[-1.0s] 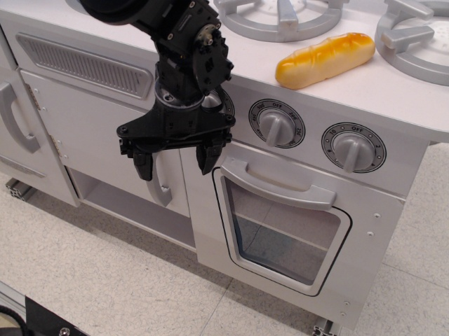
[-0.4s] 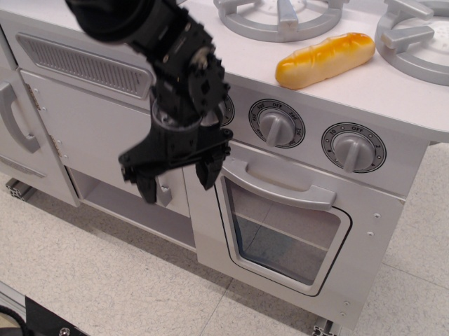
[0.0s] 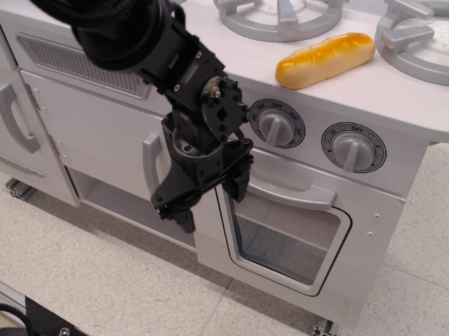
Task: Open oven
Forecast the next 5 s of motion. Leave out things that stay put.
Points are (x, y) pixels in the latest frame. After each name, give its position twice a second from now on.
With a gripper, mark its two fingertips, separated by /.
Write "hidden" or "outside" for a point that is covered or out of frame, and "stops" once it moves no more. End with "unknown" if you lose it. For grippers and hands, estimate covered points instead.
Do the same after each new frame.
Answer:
white oven door with window: (281, 228) (281, 228) (281, 228) (281, 228) (281, 228) (279, 239) (275, 251) (275, 251) (275, 251) (273, 260) (273, 272)
black robot gripper: (190, 232)/(239, 202) (218, 231)/(256, 190) (234, 233)/(266, 188) (238, 232)/(265, 185) (248, 231)/(273, 183) (238, 247)/(265, 197) (207, 244)/(241, 196) (182, 210)/(221, 171) (173, 200)/(211, 165) (166, 234)/(204, 195) (159, 246)/(209, 214)

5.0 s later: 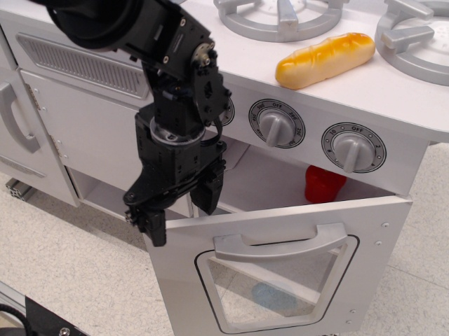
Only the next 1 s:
black robot gripper: (159, 246)/(209, 214) (160, 235)/(208, 207) (161, 224)/(208, 200)

